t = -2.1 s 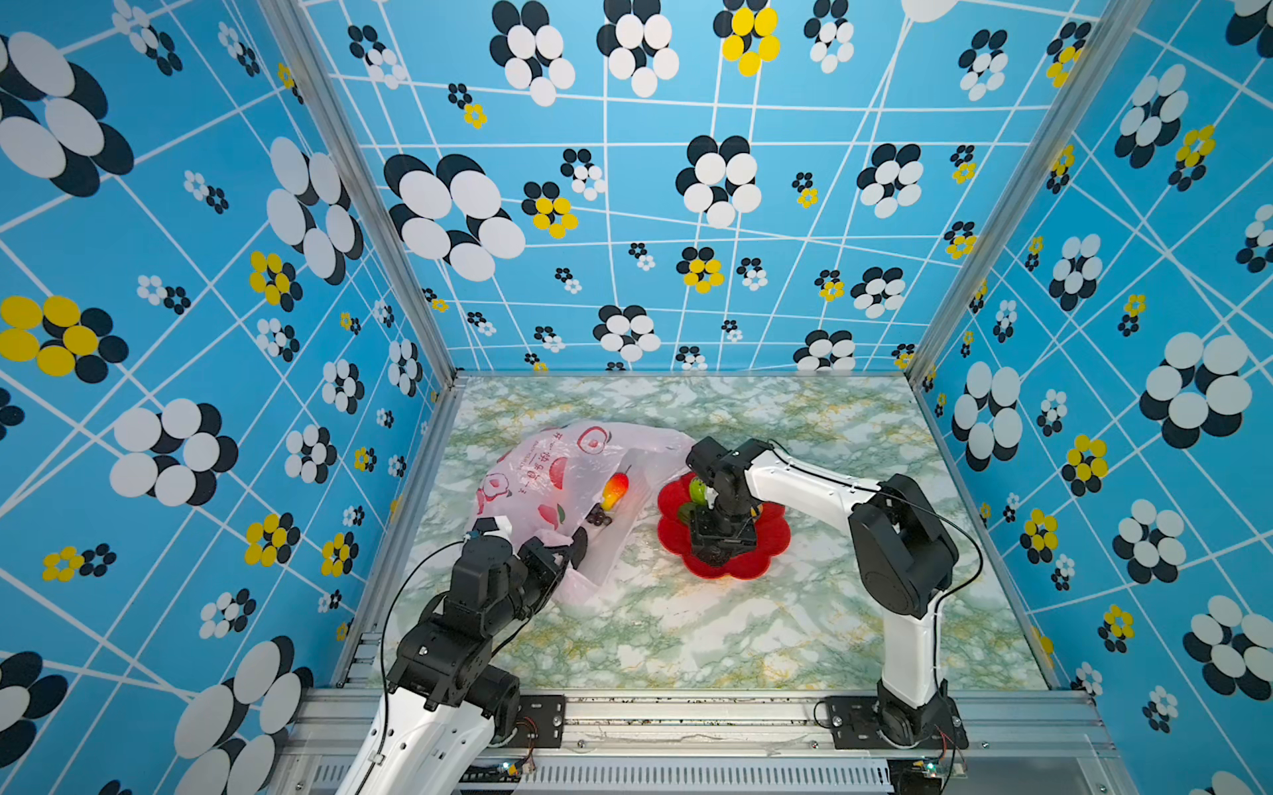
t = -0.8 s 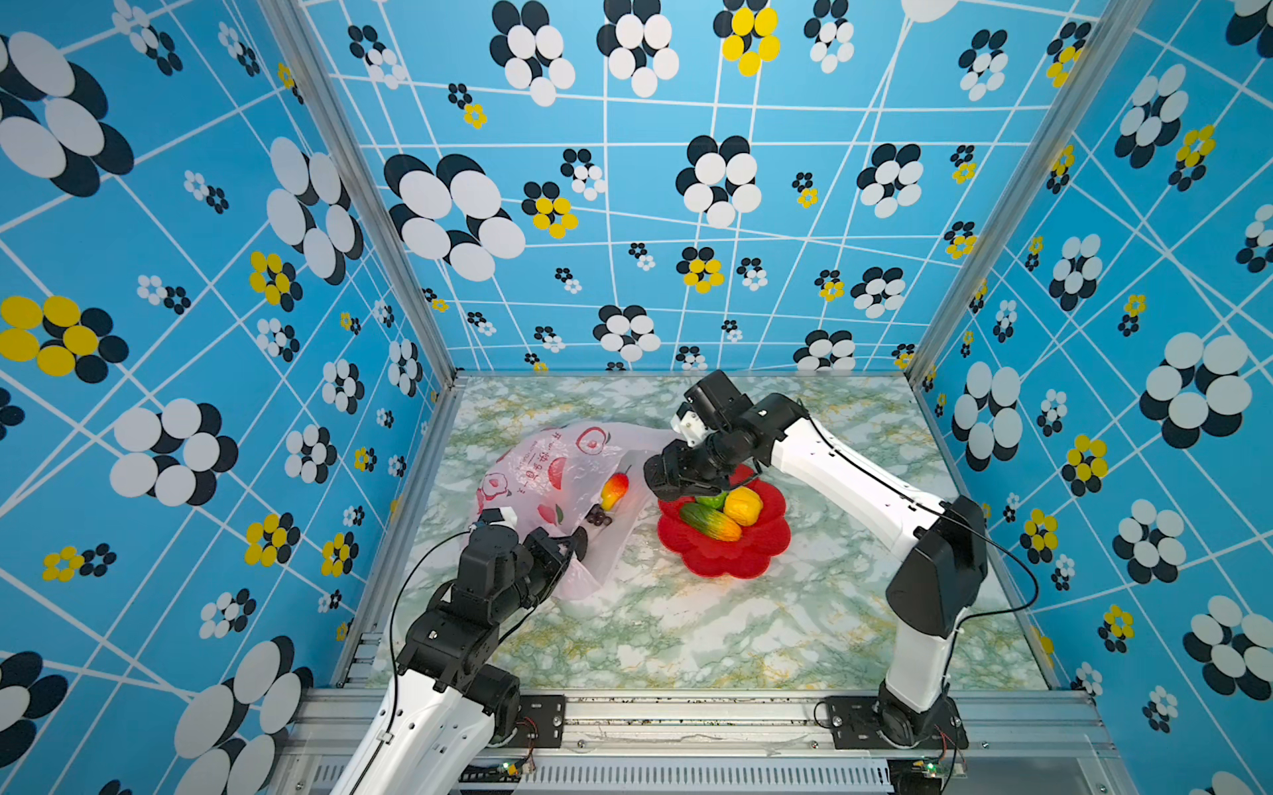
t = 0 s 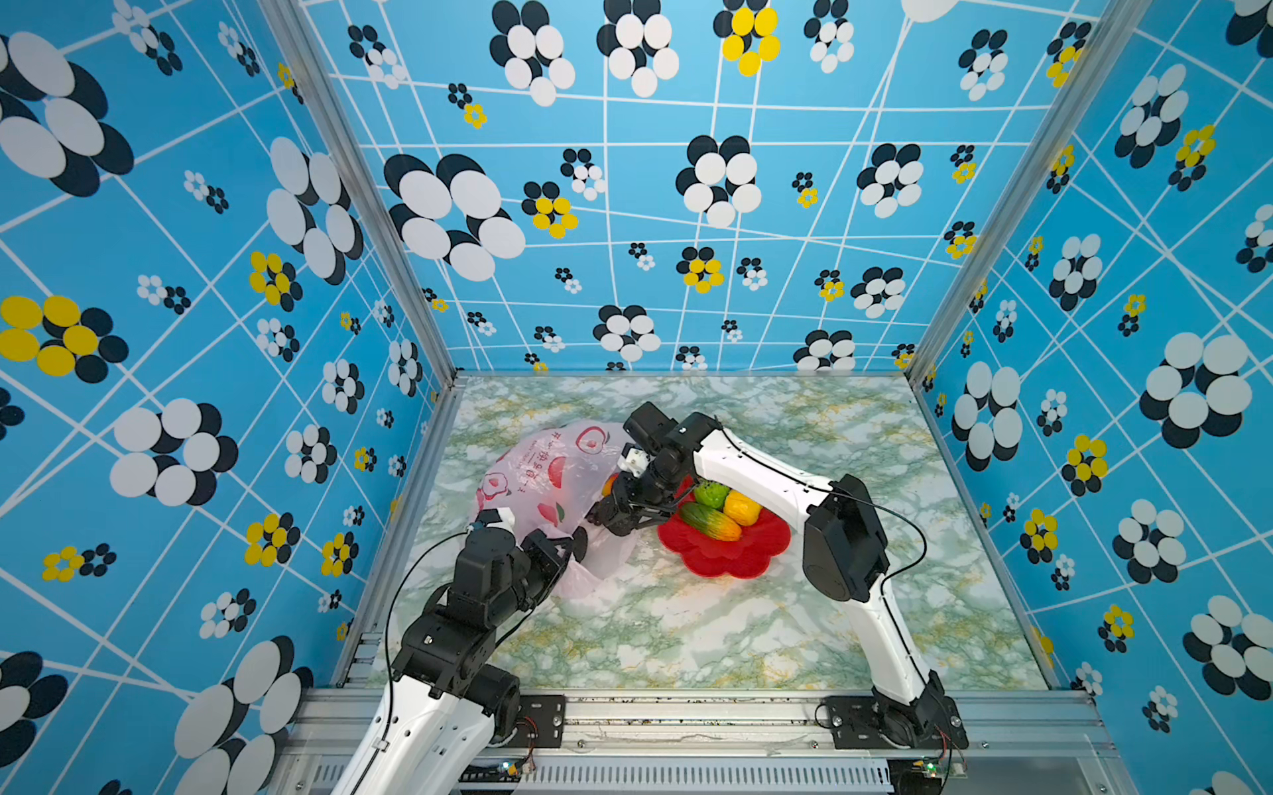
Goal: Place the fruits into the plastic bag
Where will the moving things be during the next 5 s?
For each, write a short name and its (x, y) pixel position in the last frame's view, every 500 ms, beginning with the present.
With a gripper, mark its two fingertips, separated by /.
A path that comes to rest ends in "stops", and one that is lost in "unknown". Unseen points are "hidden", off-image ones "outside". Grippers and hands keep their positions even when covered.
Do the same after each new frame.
robot's right gripper: (606, 523)/(631, 528) (596, 529)/(628, 534) (605, 477)/(639, 474) (709, 445)/(750, 447) (731, 481)/(772, 485) (727, 500)/(767, 506) (726, 506)/(765, 512) (724, 508)/(761, 514) (726, 508)/(757, 513) (726, 506)/(755, 513) (723, 498)/(750, 506)

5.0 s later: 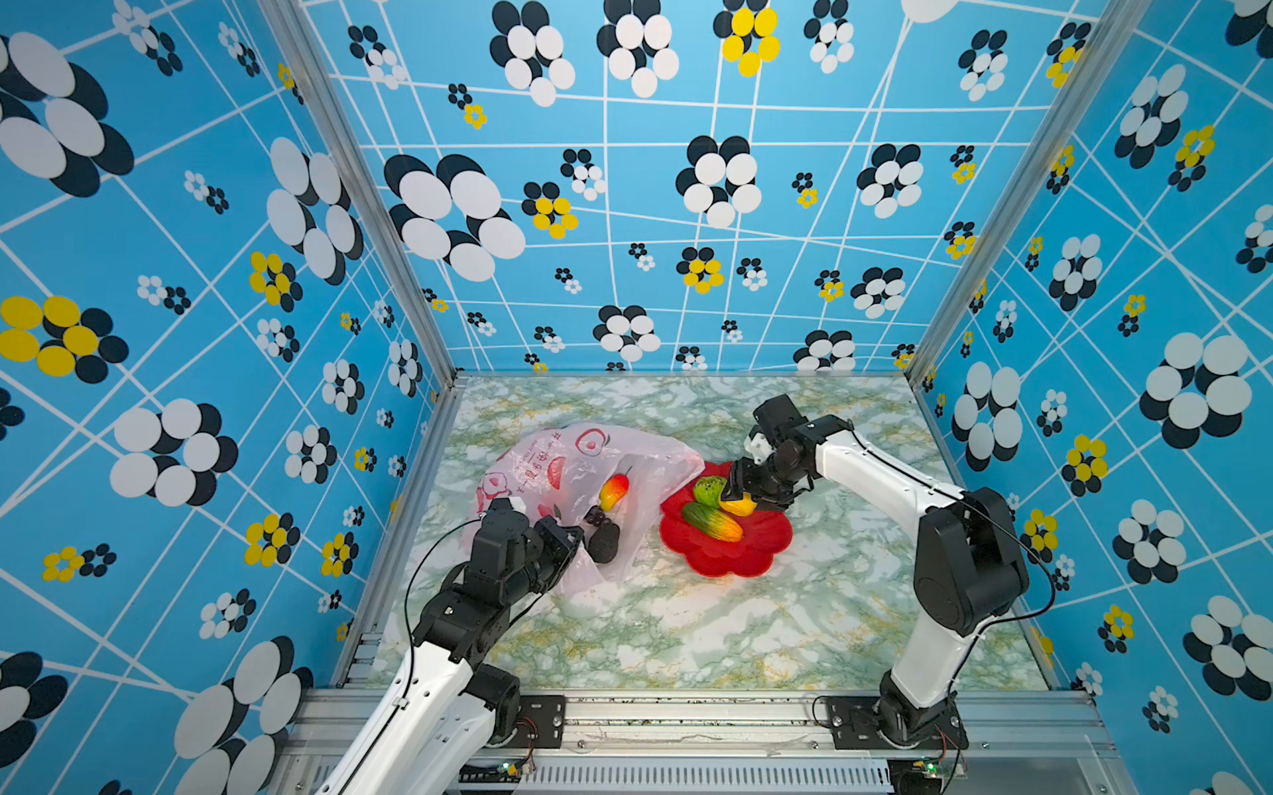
yellow lemon: (738, 501) (734, 491) (730, 476) (728, 459) (725, 443) (718, 441) (703, 444) (670, 460) (637, 475) (620, 498) (611, 512)
robot's left gripper: (580, 530)/(581, 529) (581, 529)/(581, 528) (582, 529)/(582, 528) (583, 529)/(583, 528) (583, 530)/(584, 529) (584, 532)/(585, 531) (587, 532)/(587, 531) (581, 531)/(581, 531) (570, 527)/(571, 526) (581, 517)/(581, 516) (603, 510)/(604, 510)
robot's right gripper: (723, 498)/(750, 506) (718, 491)/(744, 499) (714, 474)/(739, 484) (714, 460)/(739, 469) (713, 445)/(735, 454) (710, 442)/(731, 451) (695, 445)/(715, 453) (664, 444)/(684, 451) (622, 477)/(643, 482) (608, 507)/(629, 509) (596, 523)/(619, 525)

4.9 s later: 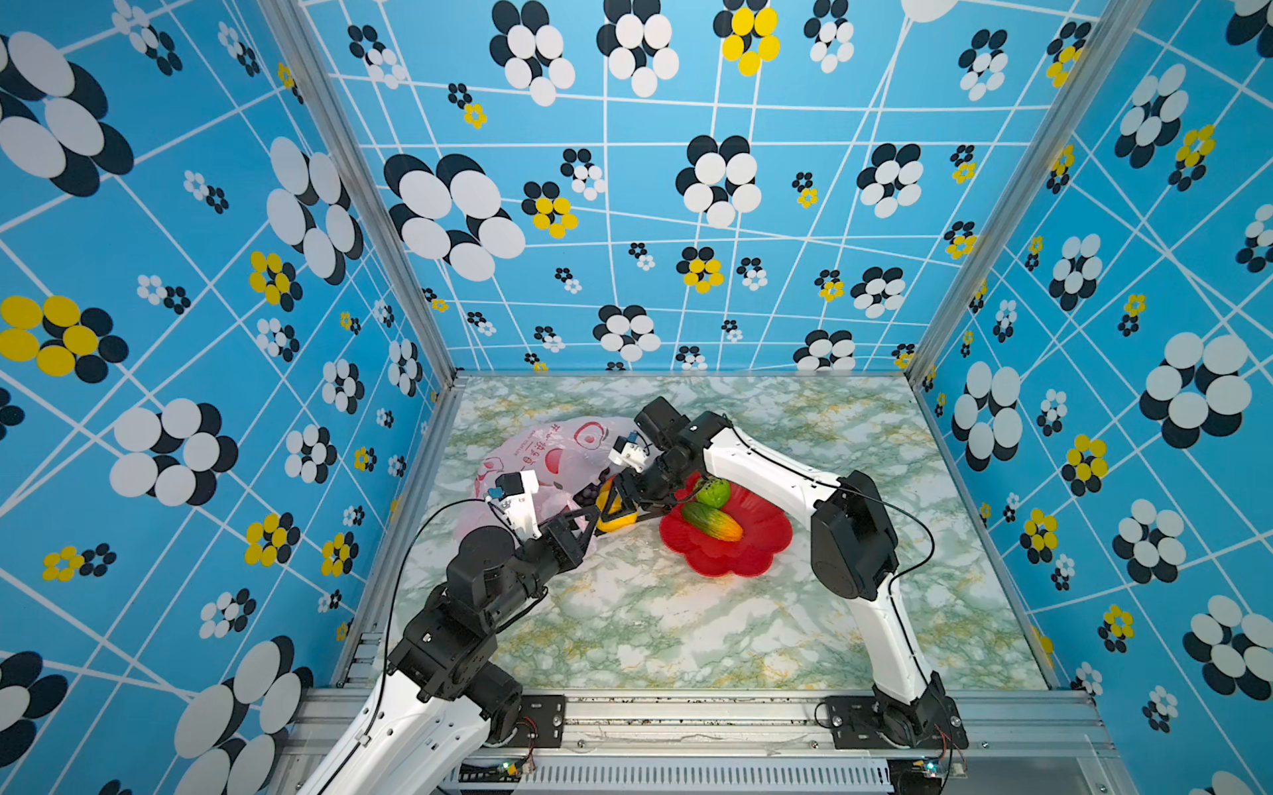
pink plastic bag: (563, 491) (563, 497) (565, 503) (568, 506) (571, 509) (576, 507) (580, 507) stops
yellow lemon: (615, 513) (595, 511) (567, 499) (569, 503) (571, 507) hidden hidden hidden hidden hidden hidden
robot's left gripper: (598, 510)/(598, 510) (619, 524)/(620, 524) (589, 554)/(589, 554) (576, 563)/(577, 563) (556, 566)/(556, 566) (559, 565)/(560, 564) (568, 563)/(569, 562) (576, 547)/(577, 547) (582, 536)/(583, 535) stops
robot's right gripper: (603, 520)/(625, 522) (568, 508)/(590, 512) (536, 474)/(559, 488) (536, 474)/(567, 489) (547, 471)/(580, 477) (597, 448)/(642, 444) (692, 446)/(751, 437) (765, 419)/(827, 427) (710, 449)/(764, 455) (699, 466)/(743, 473) (692, 480)/(732, 486)

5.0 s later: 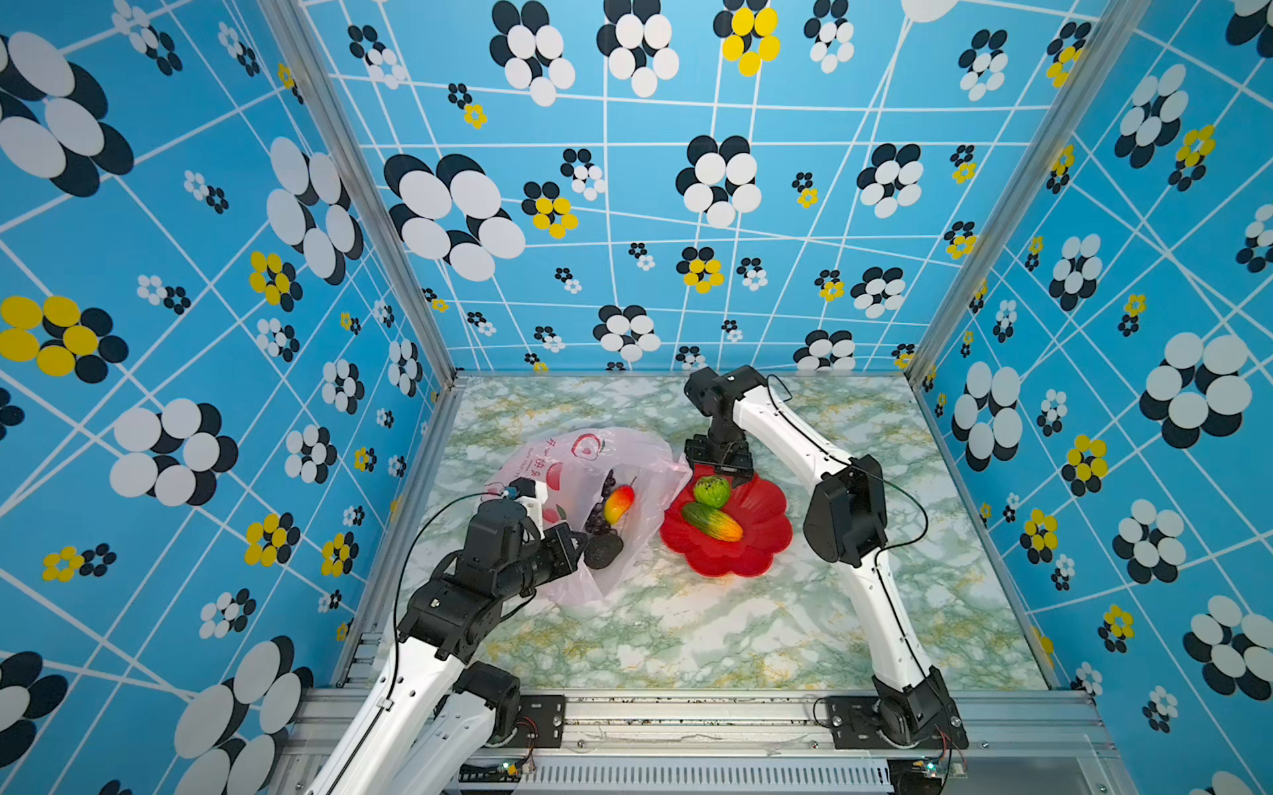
round green fruit: (710, 493) (710, 493) (714, 481) (717, 469) (728, 416) (759, 367) (784, 326) (742, 326) (670, 372) (630, 409) (597, 449)
robot's right gripper: (692, 480)/(732, 486) (693, 492)/(730, 498) (694, 494)/(727, 499) (700, 476)/(732, 482) (707, 417)/(742, 424) (743, 369)/(781, 378) (765, 321)/(803, 332) (730, 310)/(754, 324) (644, 374)/(664, 386) (611, 403)/(633, 415) (580, 447)/(605, 458)

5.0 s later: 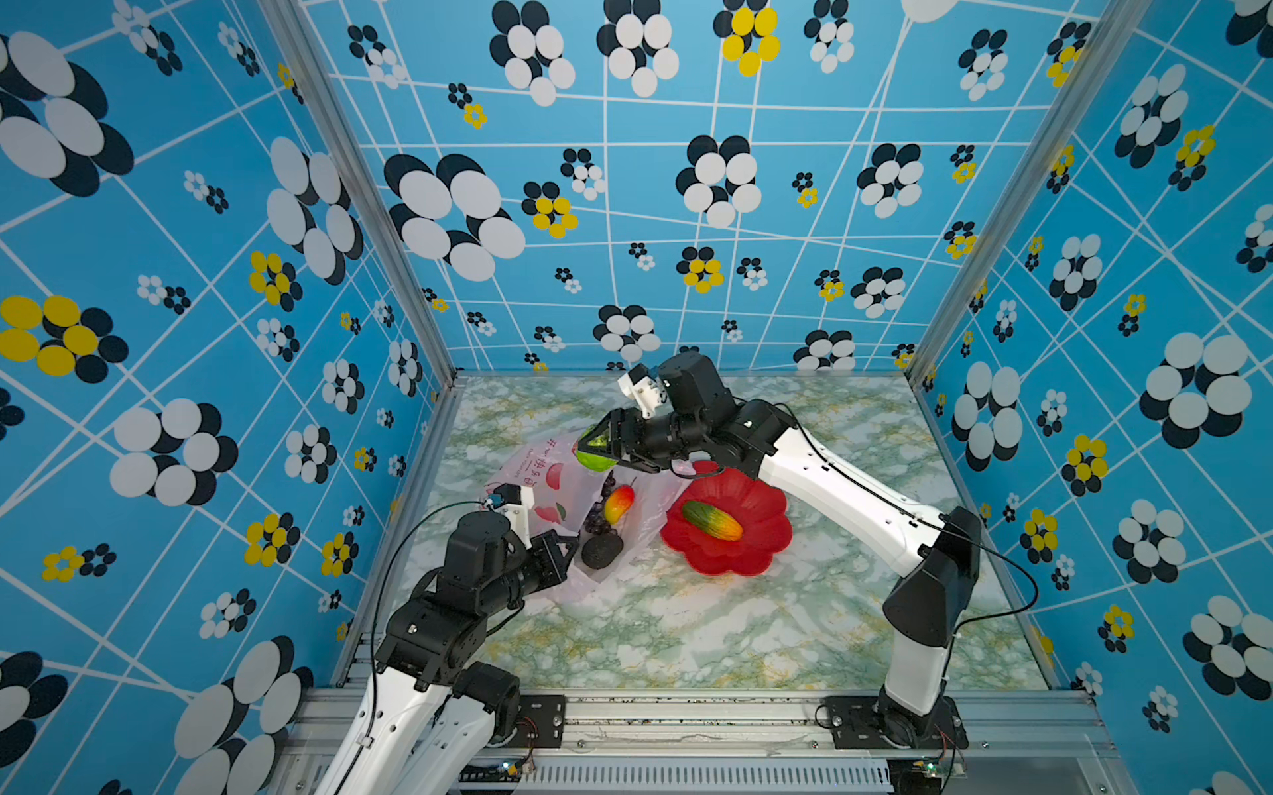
round green fruit: (597, 449) (603, 483) (603, 529) hidden hidden hidden hidden hidden hidden hidden hidden
robot's right gripper: (580, 447)/(605, 458) (583, 482)/(610, 492) (584, 530)/(612, 537) (563, 548)/(592, 554) (531, 523)/(557, 535) (507, 512)/(530, 529) (502, 536)/(527, 551) (500, 538)/(538, 556) (520, 551)/(562, 564) (563, 557)/(610, 560) (599, 537)/(649, 524)

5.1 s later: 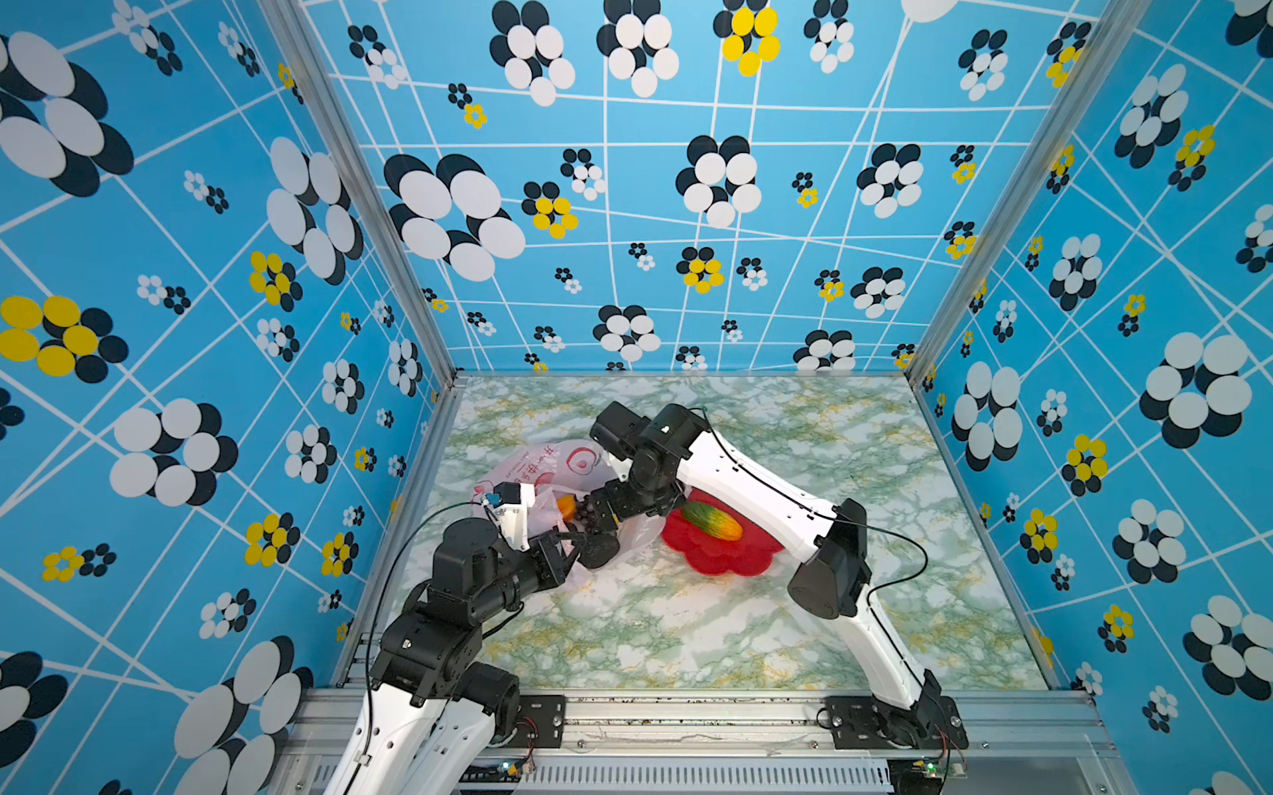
robot's right gripper: (603, 528)/(652, 511) (616, 528)/(657, 494) (693, 466)/(746, 454) (811, 473)/(852, 508) (754, 485)/(792, 523) (703, 495)/(749, 514) (690, 510)/(732, 492) (707, 540)/(727, 504) (709, 545)/(724, 516) (712, 536)/(720, 522) (716, 535)/(724, 522)

